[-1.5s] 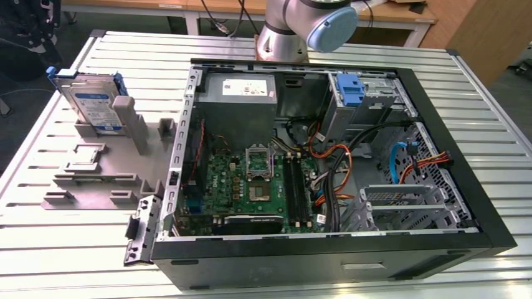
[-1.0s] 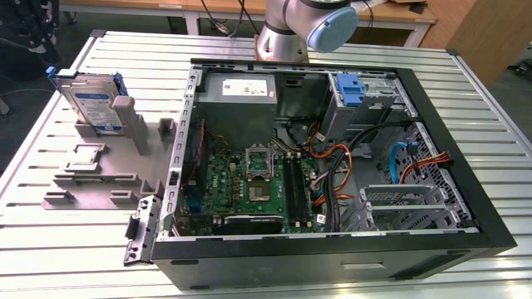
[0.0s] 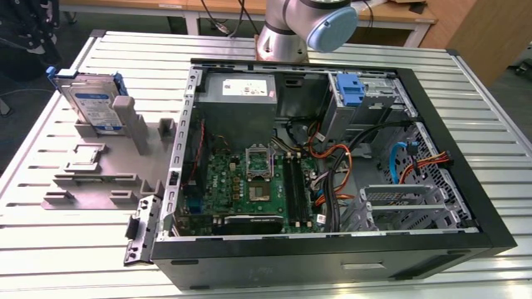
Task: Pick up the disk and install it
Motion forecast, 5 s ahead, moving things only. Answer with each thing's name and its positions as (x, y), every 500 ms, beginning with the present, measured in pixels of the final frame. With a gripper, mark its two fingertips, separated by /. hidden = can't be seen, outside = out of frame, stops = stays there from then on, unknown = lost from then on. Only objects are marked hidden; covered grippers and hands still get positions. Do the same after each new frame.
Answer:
gripper: (56, 62)/(53, 64) (57, 60)/(51, 66) (58, 61)/(52, 67) (62, 59)/(50, 72) (62, 58)/(50, 74) (63, 60)/(51, 75) (65, 61)/(53, 77) stops

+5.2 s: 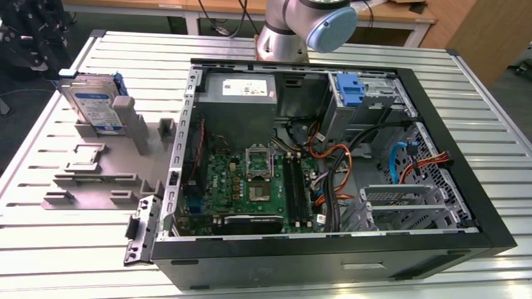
gripper: (67, 64)/(55, 80) (67, 65)/(55, 81) (68, 66)/(56, 82) (70, 66)/(58, 82) (71, 68)/(59, 83) (72, 69)/(61, 84) stops

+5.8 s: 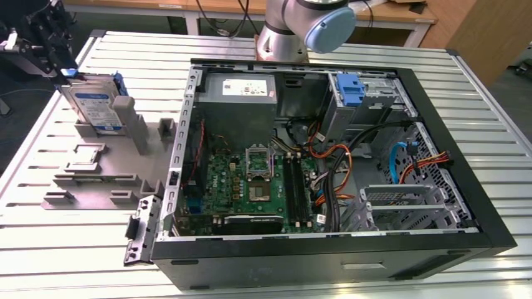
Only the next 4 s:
gripper: (72, 69)/(63, 85) (73, 71)/(64, 87) (74, 74)/(66, 90) (76, 77)/(67, 92) (77, 79)/(69, 95) (78, 81)/(70, 97) stops

